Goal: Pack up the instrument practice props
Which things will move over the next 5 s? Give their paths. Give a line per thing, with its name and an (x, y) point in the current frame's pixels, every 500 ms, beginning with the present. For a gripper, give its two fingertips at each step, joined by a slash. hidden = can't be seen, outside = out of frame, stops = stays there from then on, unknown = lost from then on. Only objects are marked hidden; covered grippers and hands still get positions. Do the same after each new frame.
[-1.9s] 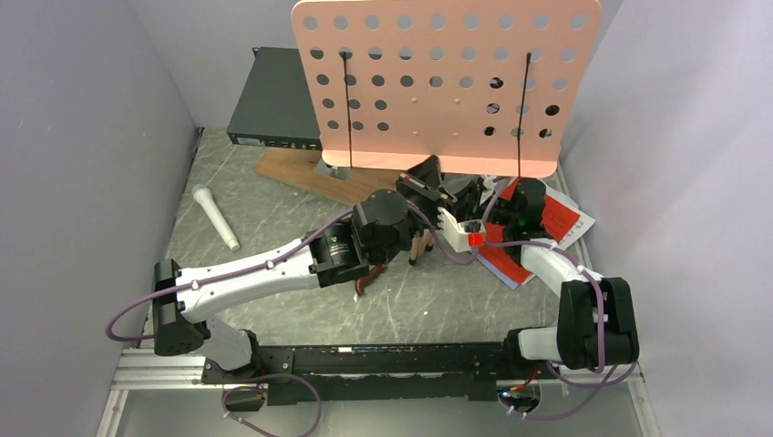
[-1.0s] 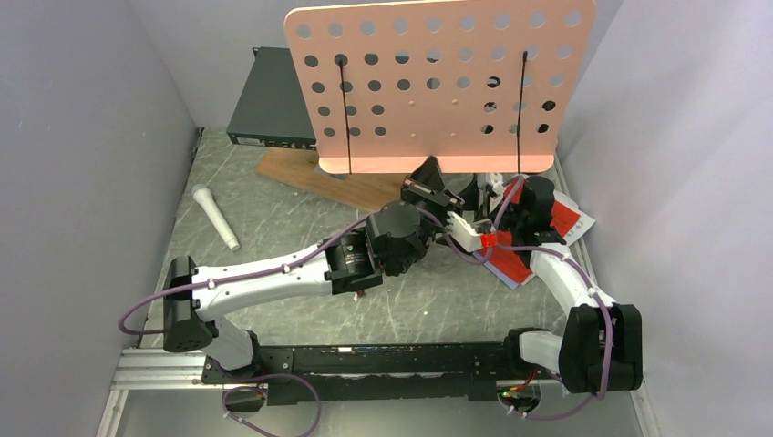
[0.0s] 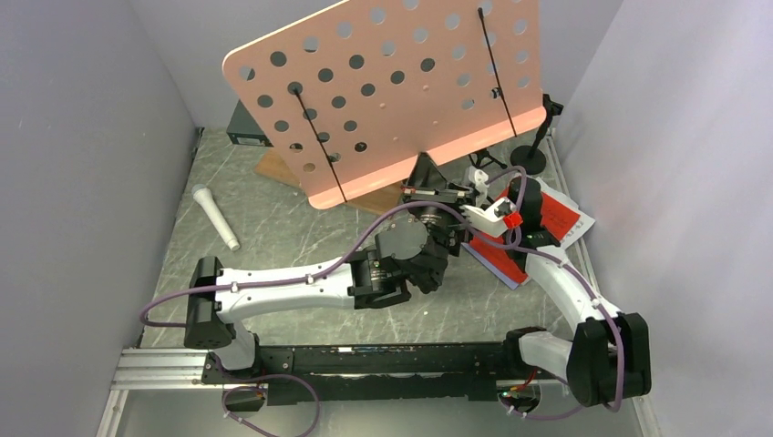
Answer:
pink perforated music stand: (391, 116) (344, 129) (295, 146) (262, 179) (250, 195) (239, 196) (227, 210) (227, 225) (236, 233) (238, 241) (253, 250)
robot's left gripper: (425, 152)/(425, 152) (403, 162)/(403, 162) (358, 176)/(358, 176) (326, 208)/(326, 208) (300, 209)/(300, 209) (283, 192)/(283, 192) (255, 207)/(255, 207) (250, 224)/(250, 224) (255, 229)/(255, 229) (255, 236)/(255, 236) (266, 245)/(266, 245)
robot's right gripper: (422, 240)/(428, 209) (416, 238)/(422, 211) (413, 235)/(415, 218) (403, 254)/(403, 238) (389, 247)/(389, 232) (378, 230)/(379, 216) (358, 232)/(359, 217) (353, 240)/(353, 226) (356, 241)/(357, 227) (356, 247)/(357, 233) (363, 260)/(365, 247)

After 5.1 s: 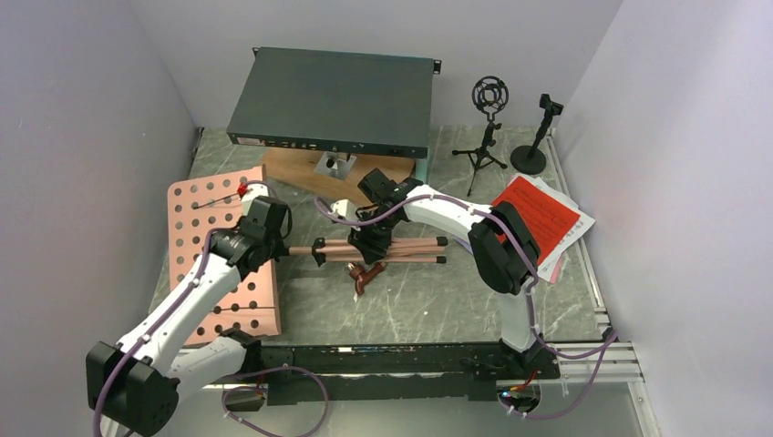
pink perforated music stand: (258, 252) (274, 249) stops
robot's left gripper: (271, 245)/(271, 245) (280, 233)/(283, 232) (279, 222)/(295, 218) (277, 228)/(309, 224) (285, 237)/(318, 236) (280, 210)/(313, 212) (259, 191)/(297, 195) stops
robot's right gripper: (367, 262)/(368, 249) (375, 259)/(378, 247) (375, 251)/(383, 229) (391, 247)/(399, 218) (439, 229)/(454, 201) (497, 192)/(528, 177) (513, 178)/(551, 172) (517, 175)/(556, 172) stops

